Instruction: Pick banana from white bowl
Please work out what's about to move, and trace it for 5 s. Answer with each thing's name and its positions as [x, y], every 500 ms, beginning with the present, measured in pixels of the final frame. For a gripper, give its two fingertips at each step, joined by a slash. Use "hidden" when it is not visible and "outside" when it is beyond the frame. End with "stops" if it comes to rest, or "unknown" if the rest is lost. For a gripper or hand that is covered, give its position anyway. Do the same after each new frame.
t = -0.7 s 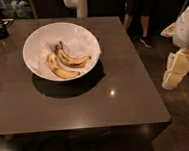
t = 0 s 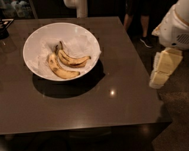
robot gripper: [155, 86]/[153, 33] [135, 84]/[133, 32] [115, 81]/[114, 30] [104, 74]/[104, 25] [98, 71]/[97, 22] [92, 68]/[92, 21] [87, 66]/[87, 22] [83, 64]/[84, 23] [80, 61]/[81, 24] [79, 60]/[79, 26] [79, 63]/[79, 30]

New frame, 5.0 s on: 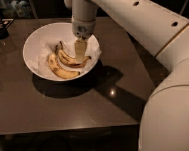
ripe long-stemmed banana: [72, 60] [72, 60] [72, 60] [72, 60] [72, 60] [72, 60] [71, 59] [70, 56] [68, 53] [69, 51] [71, 53]
robot gripper: [79, 63]/[79, 30] [77, 63]/[77, 33] [75, 65]/[75, 37] [74, 68]/[74, 42] [75, 69]/[75, 47] [76, 68]/[77, 55] [76, 66]/[77, 56] [76, 64]/[77, 54] [76, 60]/[77, 50] [78, 60]/[78, 49] [82, 63]/[82, 50]

